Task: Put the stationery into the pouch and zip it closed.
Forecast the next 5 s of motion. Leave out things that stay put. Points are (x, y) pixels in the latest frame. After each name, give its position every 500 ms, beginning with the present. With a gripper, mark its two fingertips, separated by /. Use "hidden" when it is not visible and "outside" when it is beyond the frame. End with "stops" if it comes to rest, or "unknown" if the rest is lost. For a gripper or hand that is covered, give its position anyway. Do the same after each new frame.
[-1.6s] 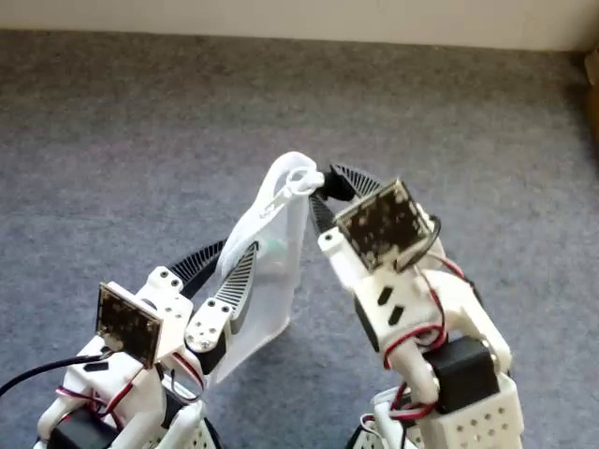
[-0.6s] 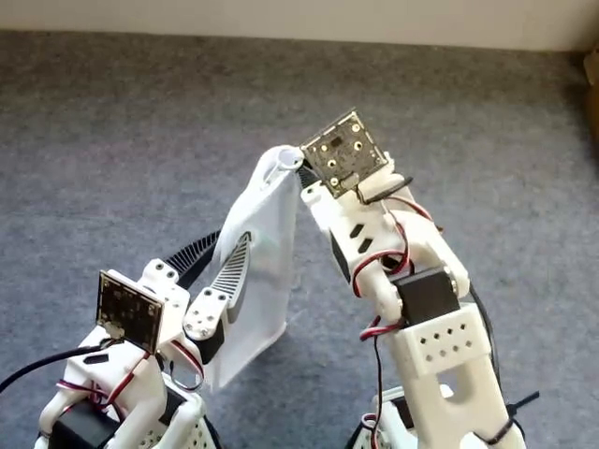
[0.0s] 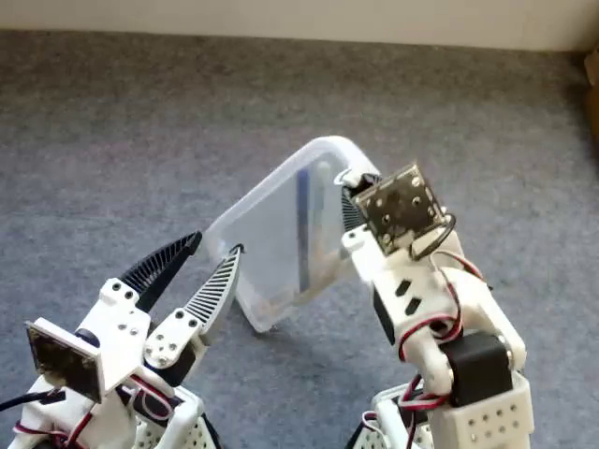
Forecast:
translucent white zipper pouch: (291, 229) (283, 192) (272, 172) (244, 220) (232, 232) (249, 250) (266, 255) (264, 256) (258, 256) (253, 258) (262, 254)
left gripper: (200, 233)/(241, 246) (200, 233)/(242, 246) (197, 232)/(239, 244) (181, 227)/(224, 236) (161, 245)/(222, 265) (171, 245)/(235, 271) (182, 256)/(246, 290) (203, 269)/(255, 304) (218, 274)/(244, 294) (224, 279)/(234, 289) (229, 277)/(239, 287)
right gripper: (343, 186)/(361, 173) (326, 123)/(344, 111) (303, 88)/(320, 76) (254, 166)/(269, 153) (238, 199)/(253, 186) (255, 233)/(270, 218) (263, 254)/(278, 239) (265, 254)/(279, 238) (268, 251)/(283, 235) (294, 226)/(309, 210) (338, 174)/(354, 159)

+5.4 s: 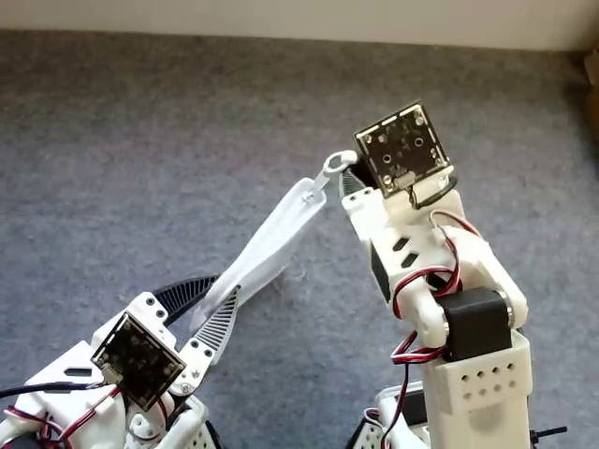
translucent white zipper pouch: (262, 254) (270, 249) (288, 265) (283, 266) (265, 264) (236, 255) (216, 247) (202, 243) (193, 244) (183, 248) (174, 253)
left gripper: (230, 276)/(240, 286) (223, 274)/(235, 283) (239, 290)/(249, 299) (230, 294)/(241, 304) (228, 272)/(244, 283) (222, 220)/(238, 226) (191, 190)/(206, 192) (161, 173)/(176, 172) (142, 171)/(157, 169) (126, 181)/(140, 178) (110, 191)/(123, 188)
right gripper: (340, 172)/(357, 157) (365, 205)/(389, 185) (358, 271)/(382, 250) (358, 282)/(378, 264) (325, 256)/(338, 242) (316, 225)/(334, 211) (320, 196)/(339, 186) (321, 177)/(338, 169) (324, 179)/(341, 172) (342, 191)/(357, 186) (359, 204)/(374, 199)

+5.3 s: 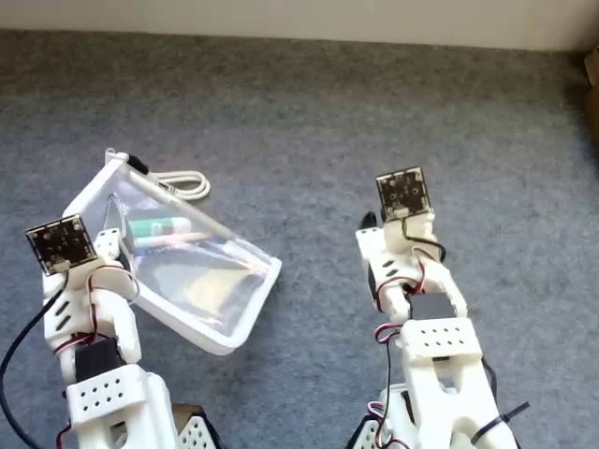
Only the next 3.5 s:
translucent white zipper pouch: (168, 255) (160, 286) (156, 298) stops
left gripper: (100, 197)/(112, 194) (29, 256)/(76, 238) (25, 263)/(82, 248) (69, 248)/(113, 240) (114, 240)/(141, 235) (145, 240)/(162, 238) (157, 252)/(173, 252) (168, 264)/(183, 266)
right gripper: (370, 211)/(384, 208) (368, 245)/(382, 241) (366, 272)/(380, 268) (368, 275)/(382, 273) (373, 265)/(386, 266) (375, 265)/(388, 268) (374, 281)/(387, 283) (373, 297)/(386, 298)

